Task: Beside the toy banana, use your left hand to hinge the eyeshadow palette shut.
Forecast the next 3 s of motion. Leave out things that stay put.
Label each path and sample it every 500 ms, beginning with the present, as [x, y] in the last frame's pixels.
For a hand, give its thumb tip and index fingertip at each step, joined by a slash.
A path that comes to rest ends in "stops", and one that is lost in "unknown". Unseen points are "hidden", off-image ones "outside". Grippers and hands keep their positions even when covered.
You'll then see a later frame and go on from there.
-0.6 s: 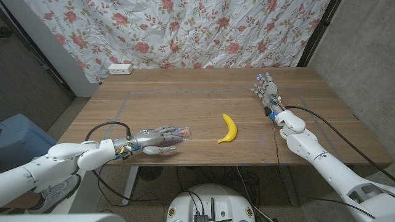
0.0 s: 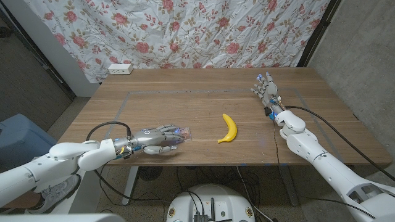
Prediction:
left robot hand: [177, 147]/[183, 138] [178, 140]/[184, 131] [179, 133]/[185, 125] [180, 126]/[185, 118] [178, 115]/[183, 108] [173, 104]/[179, 99] [169, 99]/[176, 94]

